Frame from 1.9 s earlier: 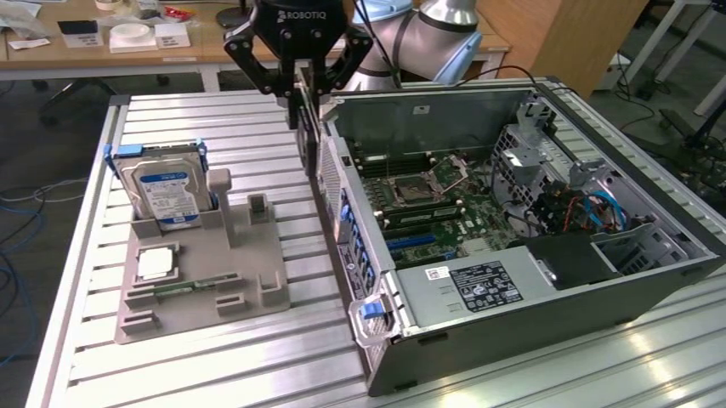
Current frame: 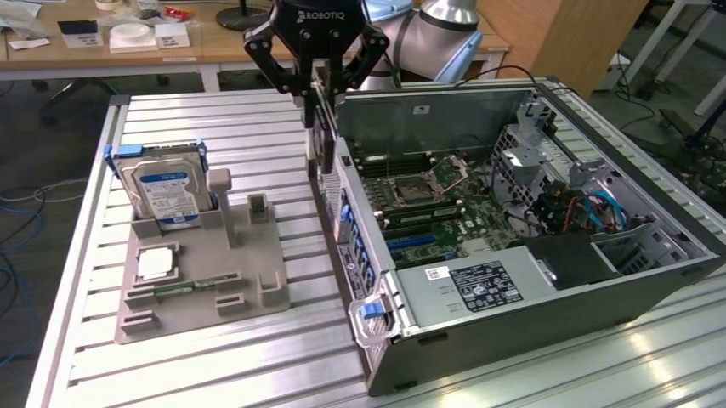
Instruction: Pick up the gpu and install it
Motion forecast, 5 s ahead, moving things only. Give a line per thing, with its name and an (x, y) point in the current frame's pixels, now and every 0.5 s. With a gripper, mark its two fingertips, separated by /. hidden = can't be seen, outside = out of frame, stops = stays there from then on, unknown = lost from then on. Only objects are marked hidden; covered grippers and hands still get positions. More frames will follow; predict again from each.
graphics card: (323, 122) (327, 122) (332, 122) (336, 121) (340, 121) (344, 121) (350, 120) (356, 120) (362, 120) (367, 119) (372, 119)
gripper: (325, 124)/(309, 125) (329, 123)/(313, 125) (333, 123)/(317, 124) (337, 123)/(321, 124) (341, 122)/(325, 124) (346, 122)/(329, 123) (350, 122)/(334, 123) (356, 121)/(340, 122) (362, 121)/(347, 122) (368, 120)/(352, 122) (372, 120)/(357, 121)

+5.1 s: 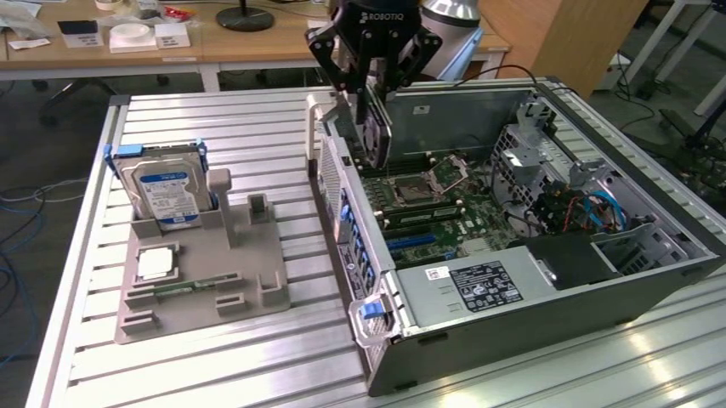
graphics card: (373, 119) (379, 119) (383, 118) (389, 118) (395, 118) (400, 117) (405, 117) (411, 117) (416, 116) (421, 116) (427, 116)
gripper: (373, 120)/(358, 121) (378, 120)/(363, 121) (383, 119)/(368, 121) (388, 119)/(373, 120) (393, 119)/(378, 120) (398, 118)/(384, 120) (404, 118)/(389, 119) (409, 118)/(394, 119) (414, 117)/(399, 118) (419, 117)/(405, 118) (424, 117)/(410, 118)

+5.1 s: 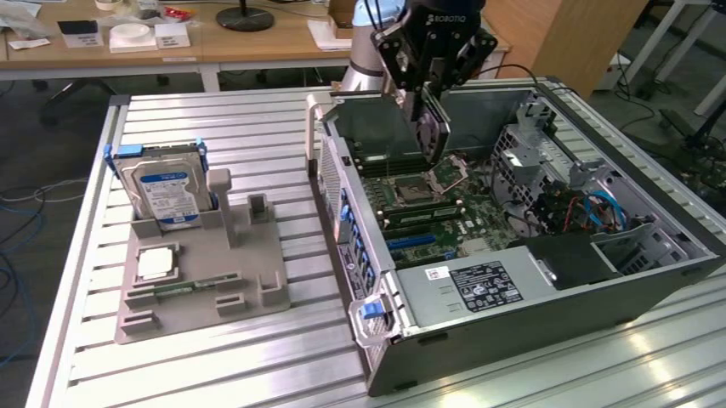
graphics card: (428, 116) (433, 116) (438, 115) (444, 114) (451, 114) (459, 114) (468, 113) (477, 112) (487, 112) (493, 111) (493, 111)
gripper: (425, 116)/(411, 118) (430, 116)/(416, 117) (435, 116)/(421, 117) (441, 115)/(427, 117) (447, 115)/(434, 116) (455, 114)/(442, 116) (464, 114)/(451, 115) (474, 114)/(461, 115) (486, 113)/(474, 114) (494, 113)/(481, 114) (494, 113)/(481, 114)

